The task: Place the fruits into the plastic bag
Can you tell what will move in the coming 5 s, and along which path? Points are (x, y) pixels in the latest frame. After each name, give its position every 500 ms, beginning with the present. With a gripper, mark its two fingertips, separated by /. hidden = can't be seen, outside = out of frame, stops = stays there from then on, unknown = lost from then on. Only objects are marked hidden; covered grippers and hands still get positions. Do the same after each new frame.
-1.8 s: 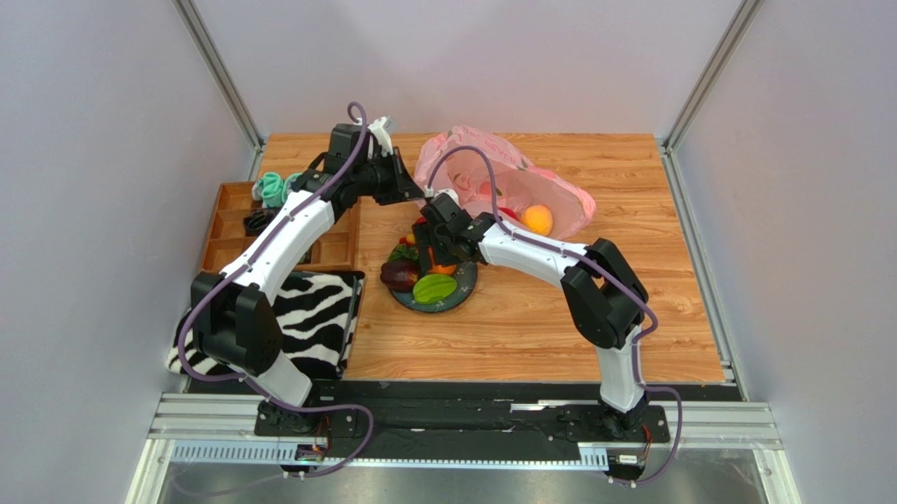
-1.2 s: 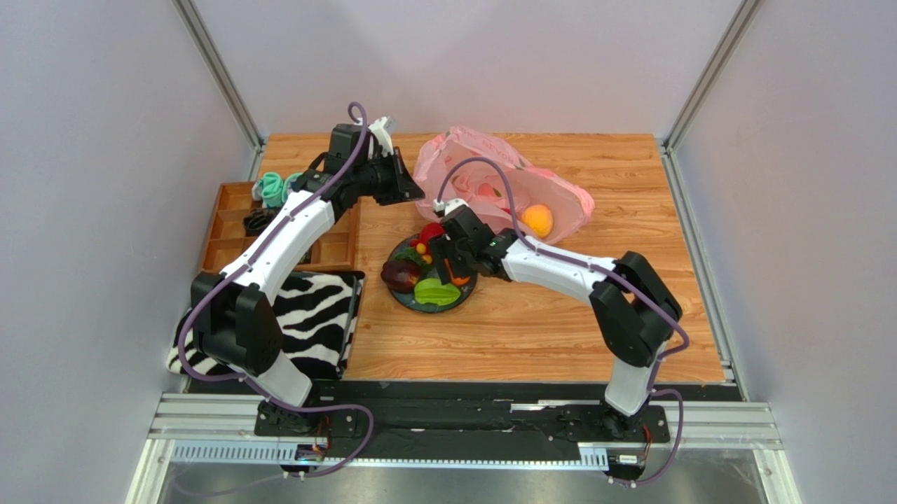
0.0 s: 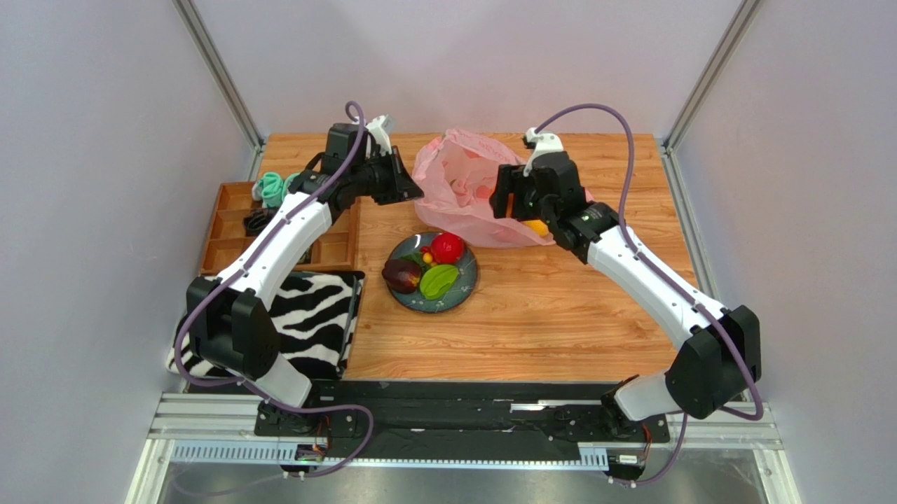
small orange tangerine: hidden (494, 192) (484, 199) hidden hidden (493, 216) (495, 216) hidden hidden hidden hidden
yellow-orange round fruit: (535, 221) (536, 222) (539, 224) (545, 225) (550, 225) (552, 224) (552, 224) hidden (556, 220) stops
robot's right gripper: (492, 200)/(522, 198) (479, 184)/(509, 183) (470, 210)/(497, 209) (480, 220)/(508, 217) (483, 218)/(515, 216) (477, 201)/(514, 200) (457, 210)/(491, 204) (430, 256)/(462, 248) (433, 248)/(467, 243) (435, 250)/(468, 247) (435, 251)/(462, 249)

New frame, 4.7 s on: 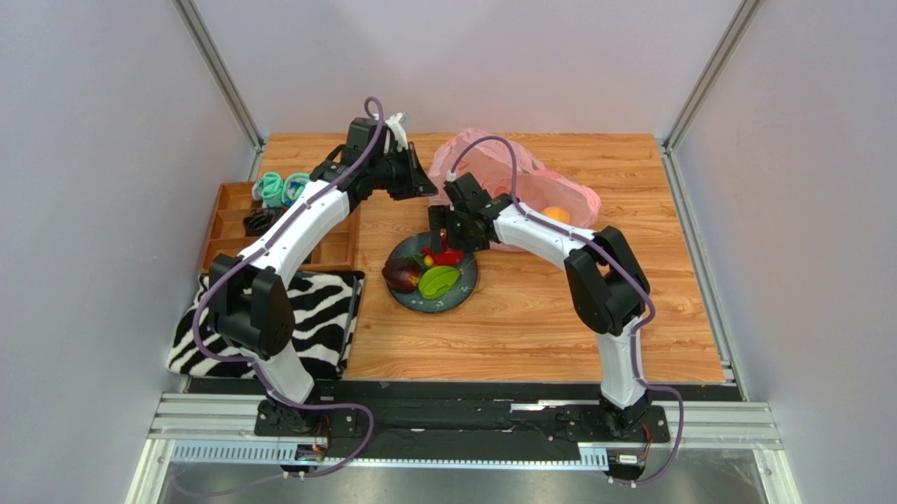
pink plastic bag: (507, 192) (507, 192) (506, 192) (506, 193) (502, 196) (499, 198) (495, 202) (492, 211) stops
small orange tangerine: hidden hidden hidden hidden (498, 211) (494, 215) (487, 222) (478, 231) (478, 232) (479, 234) hidden
bright red apple: (447, 251) (447, 249) (451, 242) (454, 214) (521, 186) (509, 190) (510, 209) (511, 233) (513, 232) (512, 228) hidden
yellow-orange round fruit: (555, 220) (555, 220) (555, 220) hidden (552, 221) (551, 221) (548, 231) (538, 248) stops
robot's left gripper: (437, 191)/(437, 191) (437, 191)/(437, 191) (437, 191)/(437, 191) (436, 194)/(436, 194) (432, 206)/(432, 206) stops
robot's right gripper: (434, 252)/(464, 250) (435, 249)/(463, 247) (439, 241)/(466, 235) (441, 221)/(469, 212) (497, 184)/(527, 185) (495, 187)/(525, 189) (491, 208)/(519, 209) (497, 233)/(525, 233) (497, 229)/(533, 228) (489, 200)/(525, 200) (429, 239)/(459, 219)

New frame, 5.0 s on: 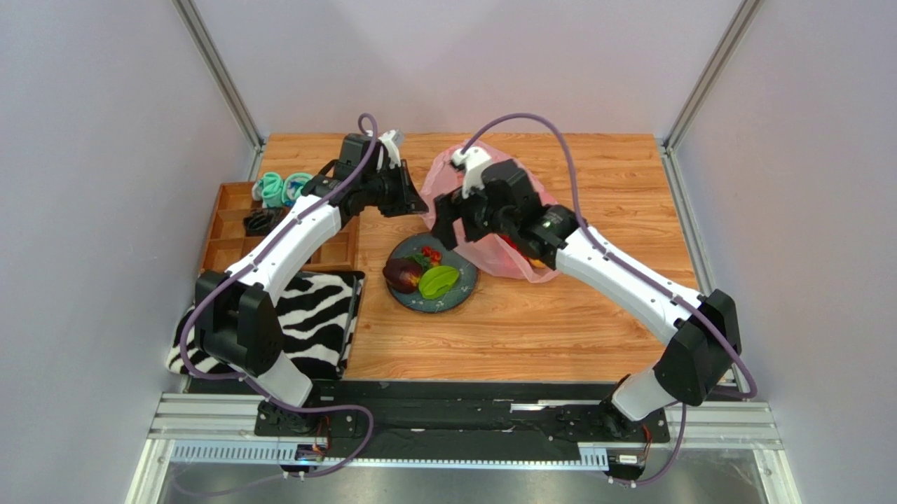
green starfruit: (439, 281) (439, 281) (439, 281) (439, 281) (437, 283) (435, 281) (432, 280) (431, 270) (448, 247) (488, 213) (492, 221)
robot's right gripper: (433, 232)/(464, 214) (426, 287)/(452, 259) (429, 295)/(451, 263) (424, 302)/(439, 267) (432, 303)/(444, 269) (440, 300)/(452, 269) (446, 297)/(453, 280) (440, 291)/(448, 273) (451, 265)/(462, 249) (485, 234)/(501, 224) (490, 242)/(506, 235)

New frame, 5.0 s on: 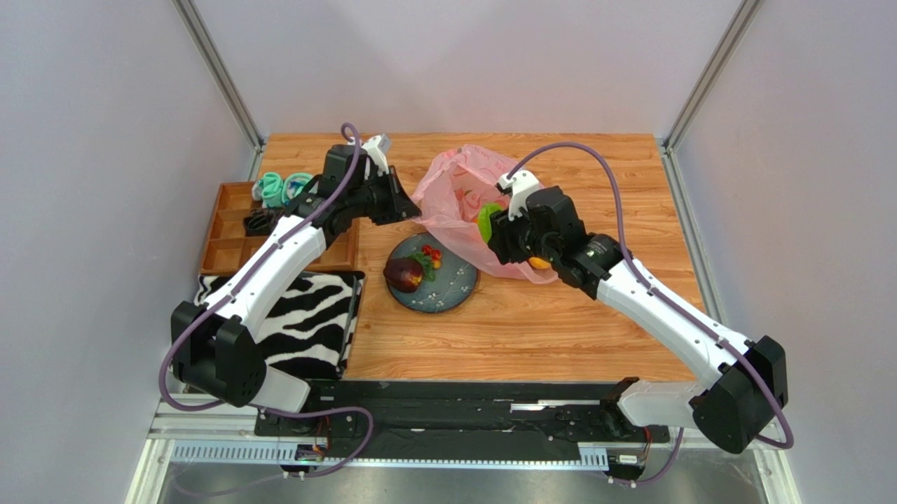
green starfruit: (492, 223) (485, 230) (489, 221) hidden (467, 214) (467, 211) (464, 206) hidden hidden (469, 206) (469, 206)
robot's right gripper: (490, 244)/(506, 237) (485, 250)/(500, 243) (490, 231)/(506, 225) (478, 221)/(492, 215) (473, 227)/(498, 217) (473, 220)/(499, 210) (450, 237)/(469, 224) (427, 274)/(437, 264) (429, 265)/(440, 256) stops

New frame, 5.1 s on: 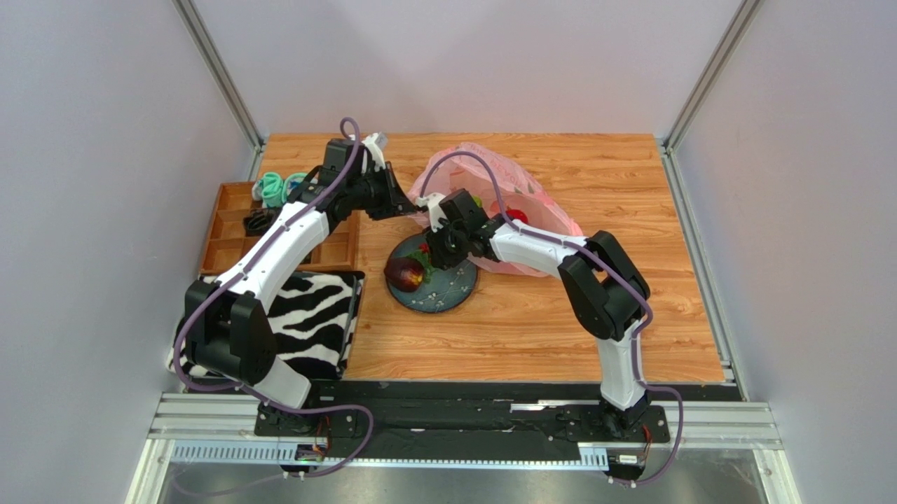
berry cluster with leaves: (426, 258) (426, 258) (427, 256) (427, 251) (426, 247) (425, 248) (426, 248) (429, 250) (444, 257) (462, 265) (457, 264)
dark maroon fruit: (405, 273) (405, 273) (405, 273) (405, 273) (405, 273) (405, 273) (405, 273) (405, 272) (405, 265) (408, 257) (416, 251)
robot's right gripper: (433, 264)/(436, 262) (440, 263)/(440, 263) (425, 257)/(443, 248) (431, 256)/(446, 250) (443, 255)/(443, 254) (448, 248)/(448, 247) (427, 252)/(444, 245) (433, 248)/(449, 242) (461, 251)/(469, 247) (477, 257)/(485, 252) (461, 260)/(475, 250)

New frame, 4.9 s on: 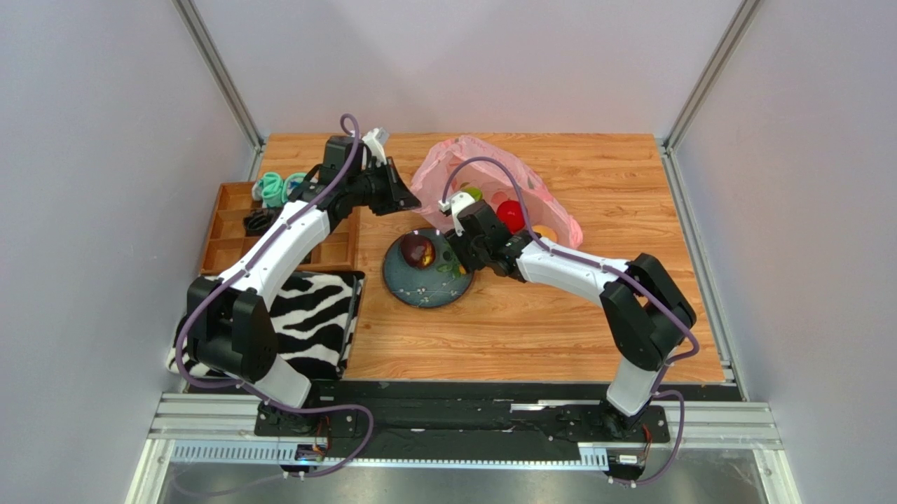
bright red apple: (512, 216) (512, 216) (512, 216) (512, 216) hidden (509, 237) (509, 237) (510, 237) hidden (513, 214) (512, 214)
berry cluster with leaves: (457, 265) (458, 263) (463, 262) (475, 254) (485, 223) (499, 213) (491, 219) (496, 224) hidden (493, 206) (493, 206)
robot's right gripper: (464, 258)/(476, 250) (463, 267)/(478, 256) (469, 264)/(476, 258) (469, 245)/(476, 239) (480, 213)/(489, 208) (494, 206)/(503, 202) (488, 210)/(497, 206) (482, 212)/(506, 202) (431, 233)/(453, 218) (409, 259)/(432, 242) (407, 252)/(433, 235)

